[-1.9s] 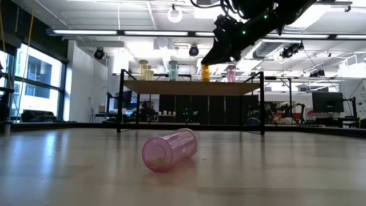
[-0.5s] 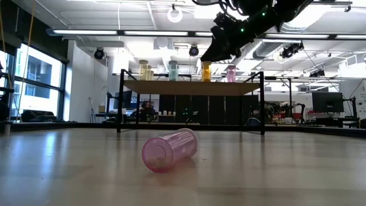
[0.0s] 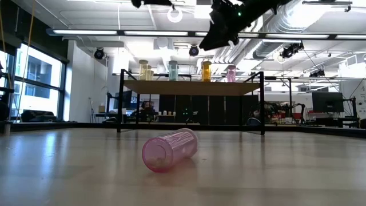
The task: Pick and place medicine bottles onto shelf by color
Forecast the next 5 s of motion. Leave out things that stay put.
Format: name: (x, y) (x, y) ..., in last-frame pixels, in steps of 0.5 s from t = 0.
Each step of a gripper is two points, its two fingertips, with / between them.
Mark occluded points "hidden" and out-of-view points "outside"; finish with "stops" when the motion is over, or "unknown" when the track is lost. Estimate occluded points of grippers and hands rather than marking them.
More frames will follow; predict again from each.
pink translucent medicine bottle: (170, 150) (170, 150) (170, 150) (170, 150) (170, 150) (170, 150) (170, 150) (170, 150) (178, 150) (159, 121) (127, 38)
robot's left gripper: (172, 2)/outside (161, 17)/(169, 5) (136, 20)/(142, 11) (117, 4)/outside (107, 3)/outside (106, 3)/outside (106, 3)/outside (106, 3)/outside (106, 3)/outside (98, 4)/outside outside
robot's right gripper: (200, 48)/(204, 51) (200, 26)/(204, 31) outside/(201, 7) outside outside outside (167, 43)/(199, 54) (149, 117)/(191, 128) (162, 157)/(199, 164) (159, 144)/(174, 148) (122, 46)/(131, 52)

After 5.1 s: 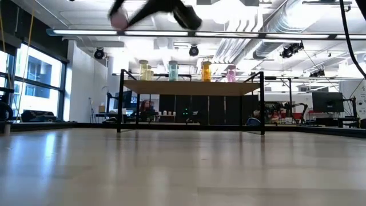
pink translucent medicine bottle: (120, 19) hidden hidden hidden hidden hidden hidden hidden (165, 3) (173, 4) (174, 3)
robot's left gripper: outside outside outside outside outside outside outside outside (169, 1)/outside (176, 2)/outside outside
robot's right gripper: (116, 24)/(124, 32) outside outside outside outside outside outside outside outside outside outside

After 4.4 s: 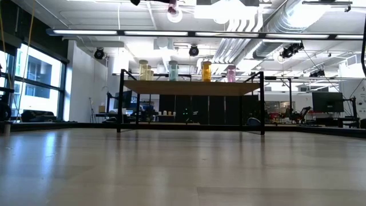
pink translucent medicine bottle: (173, 4) (174, 3) (175, 2) (176, 1) (187, 1) hidden (234, 53) (234, 68) (235, 72) stops
robot's left gripper: (176, 2)/outside outside outside outside outside outside stops
robot's right gripper: outside outside outside outside outside outside (231, 38)/(232, 41) (232, 61)/(233, 63) (231, 64)/(233, 66) (233, 66)/(234, 67) (233, 66)/(236, 68)

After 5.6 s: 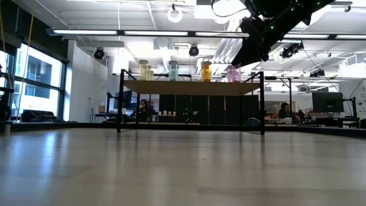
robot's left gripper: outside outside outside outside (102, 17)/(97, 5) (93, 44)/(87, 33) (93, 64)/(89, 54) stops
robot's right gripper: (232, 65)/(235, 68) (230, 62)/(233, 65) (223, 33)/(226, 39) outside outside outside outside (283, 22)/(280, 35) (293, 35)/(285, 49) (291, 51)/(286, 64) (291, 52)/(286, 65)

